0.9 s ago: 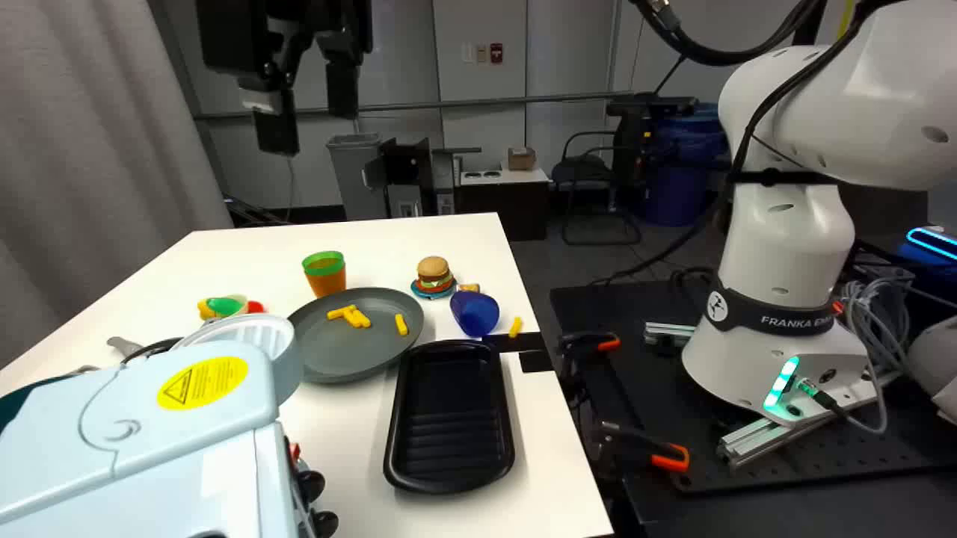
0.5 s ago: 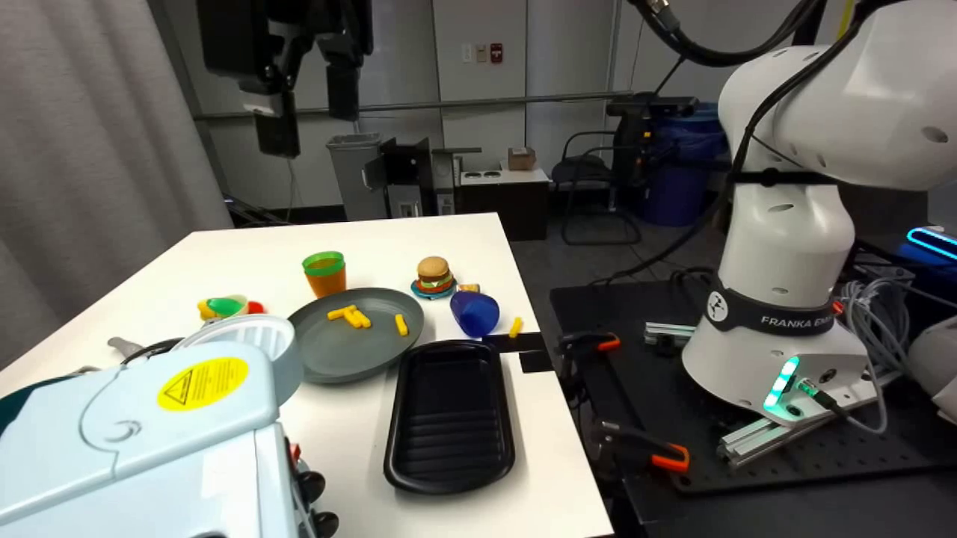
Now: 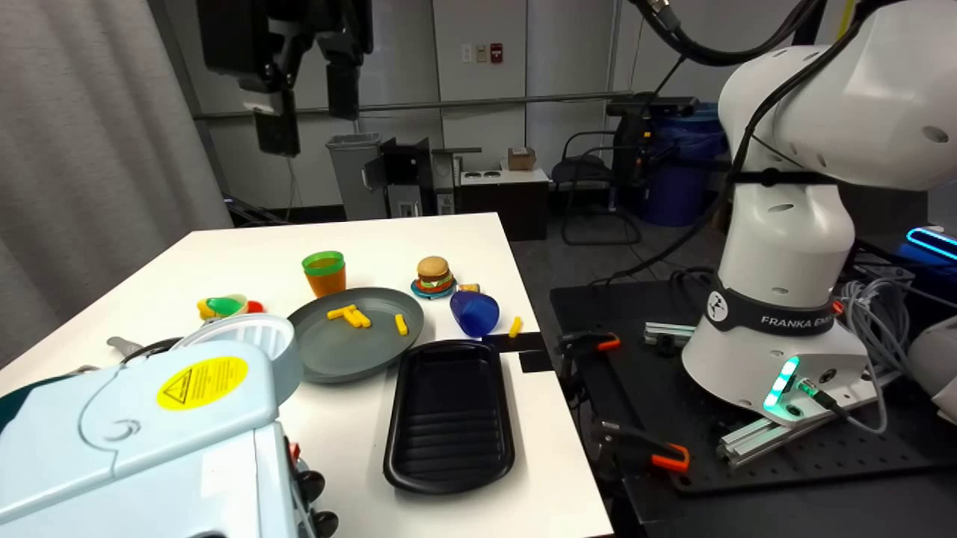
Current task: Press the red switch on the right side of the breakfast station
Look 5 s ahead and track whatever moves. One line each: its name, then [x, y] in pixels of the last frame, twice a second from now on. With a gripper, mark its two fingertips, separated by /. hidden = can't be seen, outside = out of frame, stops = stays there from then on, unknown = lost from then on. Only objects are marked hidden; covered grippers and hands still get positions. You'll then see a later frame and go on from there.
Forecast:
gripper: [341, 115]/[284, 149] [340, 140]/[300, 169] [335, 188]/[327, 195] [346, 226]/[346, 226] [365, 259]/[365, 259] [380, 301]/[380, 302] [371, 349]/[370, 350] [367, 403]/[367, 403] [349, 454]/[349, 455] [346, 468]/[346, 469] [336, 459]/[336, 460]

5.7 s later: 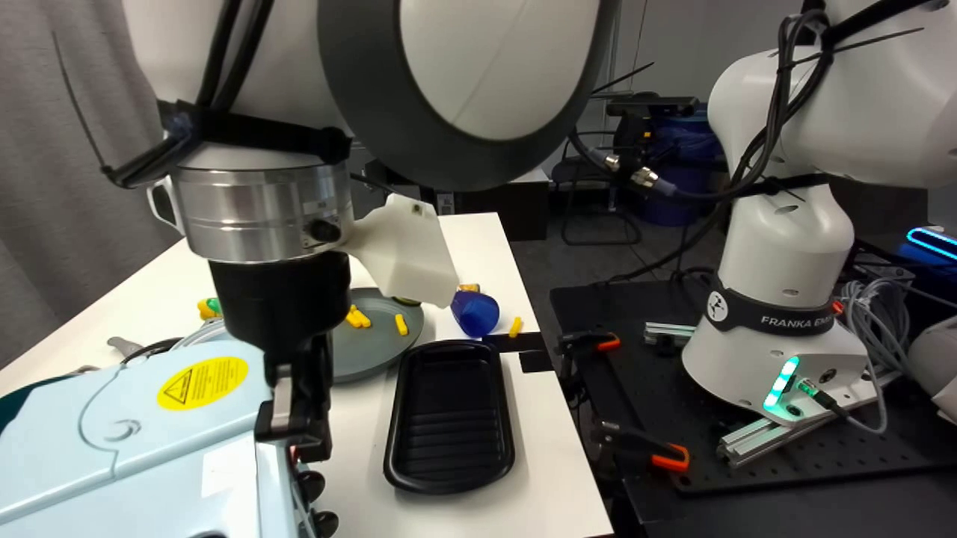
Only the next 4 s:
light blue breakfast station: [154, 445] [153, 445] [141, 447] [130, 448] stops
gripper: [317, 453]/[317, 453] [317, 452]/[317, 453] [291, 438]/[290, 439] [262, 420]/[262, 421] [338, 428]/[338, 429] [402, 373]/[402, 374] [398, 304]/[397, 305] [387, 244]/[387, 244] [394, 222]/[389, 234]

